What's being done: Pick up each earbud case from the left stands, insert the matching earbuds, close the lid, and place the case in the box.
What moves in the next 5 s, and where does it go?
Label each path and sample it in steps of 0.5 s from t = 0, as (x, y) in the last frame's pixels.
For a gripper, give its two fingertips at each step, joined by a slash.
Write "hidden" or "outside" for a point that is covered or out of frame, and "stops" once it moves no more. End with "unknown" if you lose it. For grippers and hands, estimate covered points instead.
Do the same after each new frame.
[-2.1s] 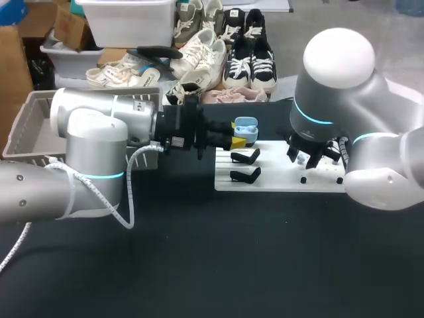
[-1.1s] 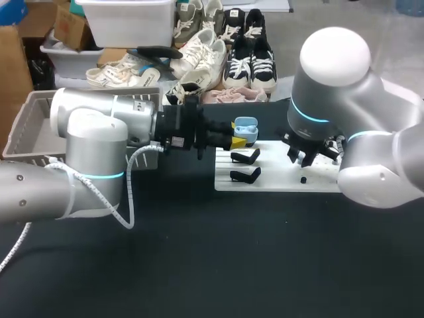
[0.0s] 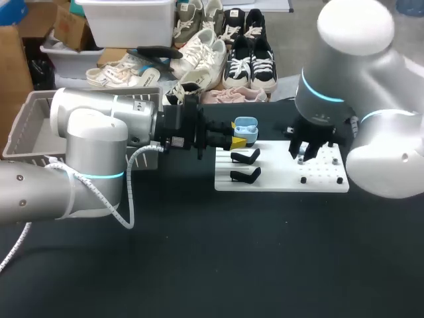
light blue earbud: (301, 153) hidden hidden hidden hidden (251, 127) (246, 127) (245, 128) stops
robot's right gripper: (298, 157)/(304, 158) (300, 154)/(307, 154) (293, 146)/(299, 144) (282, 128)/(287, 126) (260, 121)/(265, 119) (248, 126)/(253, 124) (243, 124)/(248, 123) (243, 126)/(248, 124) stops

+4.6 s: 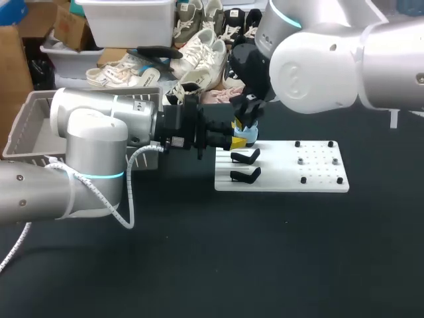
light blue earbud case: (246, 131) (246, 131) (246, 131) (246, 131) (246, 131) (246, 131) (246, 131) (246, 132) (246, 133) (246, 133) (237, 128)
robot's right gripper: (241, 127)/(246, 125) (241, 128)/(246, 126) (242, 128)/(246, 127) (242, 128)/(247, 126) (241, 129)/(249, 125) (242, 116)/(250, 113) (251, 105)/(260, 103) (246, 116)/(254, 114) (248, 119)/(256, 118) (274, 115)/(284, 115) (308, 142)/(318, 143)

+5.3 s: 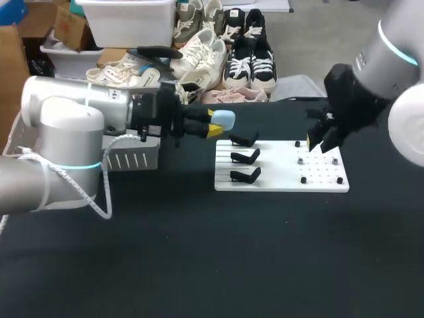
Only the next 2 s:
light blue earbud case: (223, 121) (165, 114) (139, 119) (133, 132) (128, 145)
robot's left gripper: (221, 120)/(221, 128) (160, 113)/(162, 121) (128, 113)/(130, 120) (128, 120)/(129, 127) (135, 106)/(135, 128)
robot's right gripper: (311, 148)/(322, 149) (302, 156)/(313, 157) (296, 166)/(307, 168) (293, 165)/(304, 167) (298, 159)/(309, 162)

